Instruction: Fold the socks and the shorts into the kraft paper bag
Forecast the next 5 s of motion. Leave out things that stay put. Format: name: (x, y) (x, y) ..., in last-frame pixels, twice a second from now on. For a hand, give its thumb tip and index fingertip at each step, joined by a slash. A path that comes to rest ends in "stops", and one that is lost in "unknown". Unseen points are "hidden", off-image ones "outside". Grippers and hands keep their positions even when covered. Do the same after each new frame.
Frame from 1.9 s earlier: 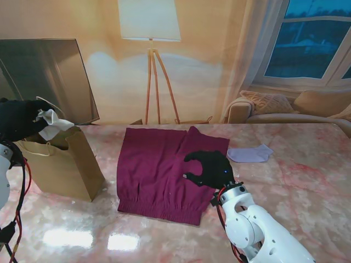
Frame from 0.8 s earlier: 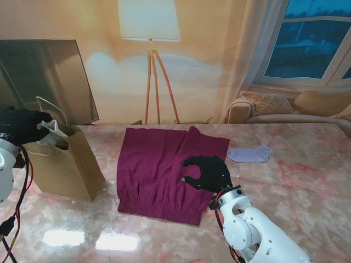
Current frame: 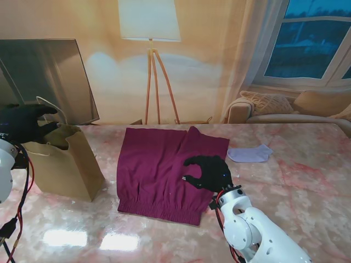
lavender sock: (251, 155) (251, 155) (251, 155) (251, 155) (251, 155) (251, 155) (251, 155) (250, 164) (249, 176) (248, 187) (248, 190)
left robot hand: (60, 124)/(57, 111) (94, 121)/(89, 107) (123, 145)/(120, 129) (134, 163)/(131, 149) (136, 170)/(134, 157) (138, 172)/(136, 159) (139, 173)/(137, 160) (139, 174)/(137, 161) stops
right robot hand: (183, 178)/(184, 164) (193, 170)/(194, 157) (213, 159)/(214, 150) (223, 157)/(226, 149) (219, 160)/(225, 151) (218, 159)/(226, 150) (218, 160)/(227, 155) (219, 172)/(227, 168) (221, 188)/(228, 185) (224, 200)/(229, 195) (234, 191)/(238, 183)

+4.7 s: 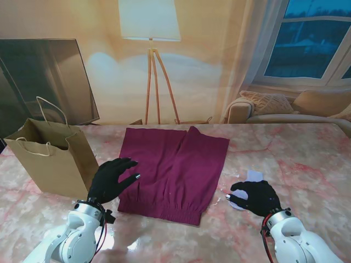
lavender sock: (248, 190) (248, 190) (248, 190) (247, 192) (246, 192) (245, 188) (242, 185) (239, 192) (238, 195) stops
right robot hand: (226, 196)/(231, 189) (241, 188)/(243, 177) (254, 181)/(253, 167) (254, 180)/(253, 169) (254, 178)/(252, 170) (251, 172)/(249, 166) (244, 176)/(243, 171) (234, 198)/(236, 193) (227, 198)/(233, 192) (235, 191)/(237, 182) (240, 192)/(240, 180)

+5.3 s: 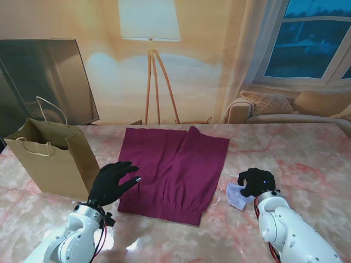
lavender sock: (240, 195) (217, 185) (173, 181) (150, 179) (146, 180) (142, 178) (134, 167) (106, 147) (60, 129) (49, 129) (51, 130)
left robot hand: (141, 179)/(139, 168) (145, 186)/(141, 166) (148, 190)/(140, 160) (149, 191)/(144, 164) (144, 179)/(145, 169) (139, 176)/(140, 166) (129, 167)/(131, 156) (99, 147)/(102, 134) (55, 127)/(58, 113) (44, 127)/(49, 115) (47, 127)/(52, 115)
right robot hand: (241, 192)/(240, 184) (220, 182)/(220, 175) (177, 176)/(177, 169) (155, 174)/(156, 167) (150, 175)/(151, 168) (148, 174)/(150, 166) (155, 170)/(157, 153) (167, 172)/(168, 155) (176, 174)/(177, 159) (177, 175)/(178, 161) (180, 175)/(181, 162)

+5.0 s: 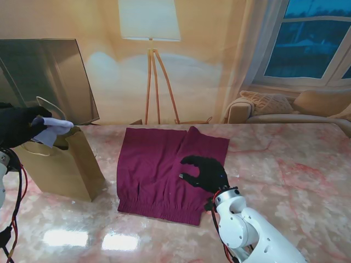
maroon shorts: (169, 174) (169, 174) (169, 174) (169, 174) (169, 174) (169, 174) (169, 174) (169, 174) (169, 174) (172, 177) (181, 183)
left robot hand: (47, 127)/(52, 115) (45, 133)/(50, 123) (47, 134)/(48, 123) (46, 136)/(48, 123) (61, 133)/(62, 117) (88, 123)/(86, 107) (129, 149)/(127, 133) (152, 184)/(150, 176) (150, 197)/(144, 197) (143, 200)/(136, 201) (135, 198)/(129, 200)
right robot hand: (180, 175)/(181, 162) (178, 176)/(180, 163) (178, 175)/(179, 164) (170, 173)/(172, 162) (170, 171)/(171, 160) (177, 169)/(179, 159) (186, 167)/(186, 158) (186, 167)/(189, 161) (192, 175)/(199, 171) (200, 184)/(212, 190) (211, 200)/(226, 213)

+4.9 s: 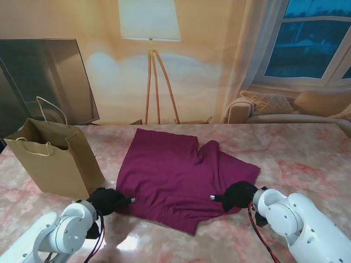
maroon shorts: (179, 182) (189, 191) (189, 191) (189, 192) (188, 196) (191, 202) (199, 211) (211, 218) stops
left robot hand: (135, 200)/(129, 202) (138, 190)/(132, 190) (162, 202)/(156, 199) (177, 216)/(171, 213) (166, 214)/(159, 220) (154, 212)/(146, 223) (147, 211)/(138, 220) (140, 208)/(134, 214) (144, 190)/(141, 187) (147, 180)/(149, 162) (157, 183)/(157, 162)
right robot hand: (211, 197)/(225, 209) (213, 217)/(229, 230) (193, 193)/(201, 196) (178, 178)/(182, 175) (182, 175)/(188, 173) (193, 175)/(201, 176) (213, 188)/(222, 193) (229, 202)/(244, 208) (223, 198)/(230, 195) (225, 175)/(217, 161) (224, 177)/(216, 156)

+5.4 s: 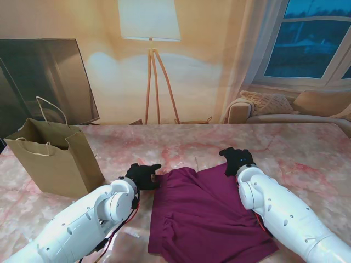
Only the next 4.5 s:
maroon shorts: (212, 219) (212, 220) (207, 218) (202, 214) (192, 202) (182, 191) (179, 195) (176, 205) (176, 209) (178, 211)
left robot hand: (160, 185)/(161, 165) (161, 185)/(161, 178) (152, 182)/(152, 175) (144, 176)/(145, 170) (136, 162)/(138, 155) (129, 148)/(130, 140) (123, 148)/(126, 140) (120, 161)/(123, 155) (116, 181)/(121, 173) (114, 202)/(118, 191)
right robot hand: (227, 174)/(220, 153) (227, 175)/(221, 153) (228, 170)/(223, 157) (229, 166)/(224, 158) (230, 158)/(226, 151) (230, 150)/(228, 143) (228, 161)/(226, 154) (217, 198)/(214, 192) (210, 228)/(207, 219) (203, 253)/(203, 240)

